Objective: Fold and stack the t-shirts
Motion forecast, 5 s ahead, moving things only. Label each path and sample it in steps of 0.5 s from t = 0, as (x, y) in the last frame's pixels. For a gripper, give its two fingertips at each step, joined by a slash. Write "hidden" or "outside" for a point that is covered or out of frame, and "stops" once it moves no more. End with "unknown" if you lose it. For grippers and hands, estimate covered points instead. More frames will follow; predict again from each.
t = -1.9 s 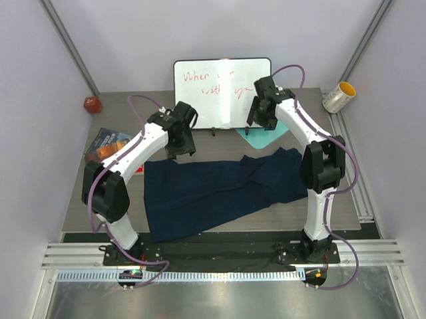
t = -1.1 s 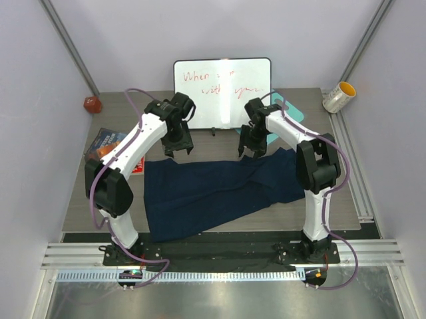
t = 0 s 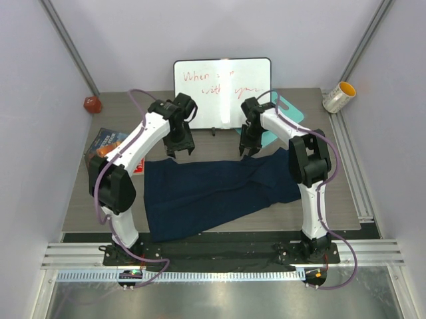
navy blue t-shirt: (216, 190) (216, 190) (216, 189) (215, 187) (214, 185) (215, 185) (215, 184) (216, 182) (216, 180) stops
robot's left gripper: (177, 157)/(189, 153) (177, 155)/(189, 152) (180, 154)/(191, 151) (178, 151)/(188, 147) (195, 156)/(198, 155) (202, 183)/(202, 183) (200, 190)/(200, 190) (199, 190)/(200, 190) (199, 185)/(199, 185) (195, 184)/(195, 184) (192, 180)/(192, 180)
robot's right gripper: (241, 155)/(248, 156) (245, 158)/(249, 159) (249, 154)/(249, 154) (249, 140)/(249, 140) (251, 137)/(251, 137) (252, 139)/(252, 139) (256, 131)/(256, 131) (257, 119)/(257, 119) (258, 105)/(258, 105) (248, 85)/(255, 89) (253, 111)/(262, 116)

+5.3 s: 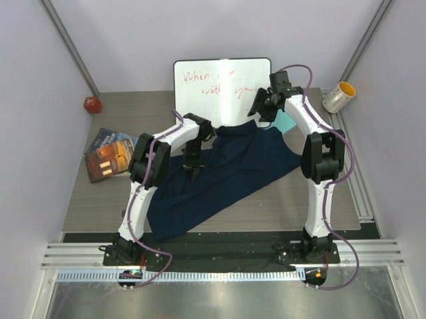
robot's left gripper: (191, 181)/(192, 181) (190, 182)/(191, 182) (190, 182)/(191, 182) (190, 182)/(191, 182) (189, 182)/(190, 182) (188, 185)/(188, 185) (186, 186)/(187, 186) (185, 169)/(190, 169) (216, 163)/(219, 164) (227, 176)/(227, 176) (229, 189)/(229, 189)
robot's right gripper: (248, 116)/(258, 120) (241, 124)/(251, 129) (241, 126)/(251, 130) (245, 129)/(247, 130) (246, 131)/(247, 131) (246, 122)/(246, 122) (245, 122)/(245, 122) (246, 131)/(246, 131) (242, 132)/(242, 132) stops

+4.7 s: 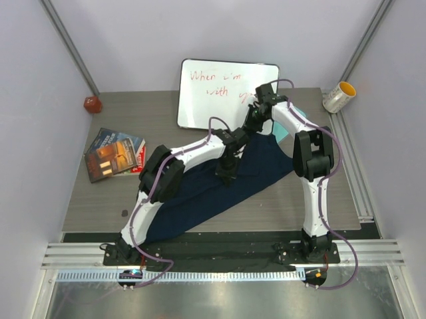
navy blue t-shirt: (214, 182) (214, 185) (218, 191) (219, 192) (221, 190) (223, 187) (224, 181) (223, 173) stops
robot's left gripper: (229, 186)/(229, 186) (227, 191)/(227, 191) (225, 204)/(225, 204) (224, 208)/(224, 208) (224, 208)/(224, 208) (223, 207)/(223, 207) (219, 193)/(221, 194) (223, 171)/(227, 173) (239, 175)/(239, 175) (250, 192)/(250, 192) (259, 194)/(259, 194)
robot's right gripper: (240, 133)/(240, 133) (241, 135)/(241, 135) (251, 138)/(251, 138) (269, 135)/(269, 135) (291, 122)/(291, 122) (281, 111)/(281, 111) (272, 103)/(272, 103) (268, 108)/(268, 108) (265, 112)/(265, 112) stops

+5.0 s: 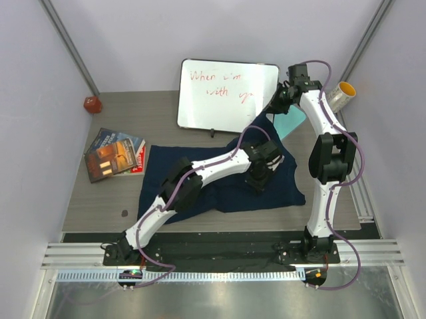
robot's left gripper: (259, 194)/(259, 194) (271, 201)/(271, 202) (272, 201)/(273, 202) (205, 145)/(213, 146) (159, 151)/(167, 150) (151, 151)/(159, 149) (156, 150)/(159, 149) (158, 150)/(158, 150) (158, 139)/(158, 139) (151, 132)/(151, 132) (149, 133)/(149, 133)
robot's right gripper: (264, 112)/(264, 112) (265, 115)/(265, 115) (267, 115)/(267, 115) (266, 116)/(266, 116) (267, 118)/(267, 118) (267, 122)/(267, 122) (267, 120)/(267, 120) (267, 120)/(267, 120) (270, 114)/(270, 114) (275, 116)/(275, 116) (279, 119)/(279, 119)

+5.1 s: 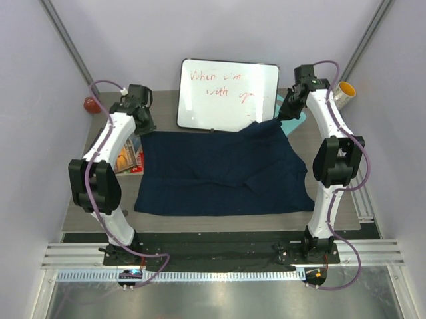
navy blue t-shirt: (225, 171) (225, 174) (225, 178) (226, 181) (225, 185) stops
robot's left gripper: (149, 133)/(149, 133) (146, 131)/(146, 131) (147, 144)/(147, 144) (149, 164)/(149, 164) (148, 168)/(148, 168) (148, 171)/(148, 171) (149, 181)/(149, 181) (148, 183)/(149, 183) (142, 167)/(153, 166) (140, 168)/(150, 167) (145, 178)/(145, 178)
robot's right gripper: (279, 119)/(279, 119) (283, 112)/(283, 112) (283, 119)/(283, 119) (284, 141)/(284, 141) (283, 152)/(283, 152) (283, 169)/(283, 169) (283, 178)/(283, 178) (284, 185)/(284, 185) (281, 171)/(290, 176) (280, 164)/(287, 168) (287, 174)/(287, 174)

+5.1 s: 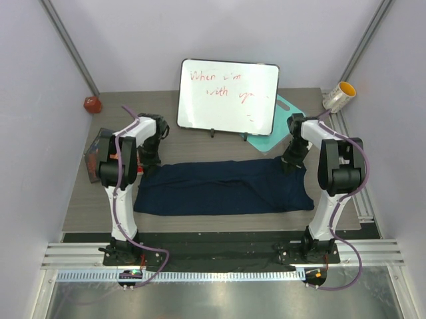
robot's left gripper: (145, 178)/(145, 178) (145, 171)/(148, 171) (153, 167)/(153, 167) (153, 172)/(153, 172) (149, 172)/(149, 172) (146, 162)/(148, 161) (148, 164)/(151, 163) (163, 166)/(164, 165) (162, 166)/(163, 165) (162, 166)/(163, 166) (161, 169)/(163, 169)
robot's right gripper: (287, 174)/(287, 174) (286, 162)/(291, 164) (283, 162)/(287, 164) (285, 166)/(285, 166) (290, 166)/(290, 166) (289, 152)/(293, 154) (287, 155)/(291, 158) (260, 161)/(265, 163) (257, 171)/(262, 173) (252, 184)/(257, 186) (254, 181)/(258, 182)

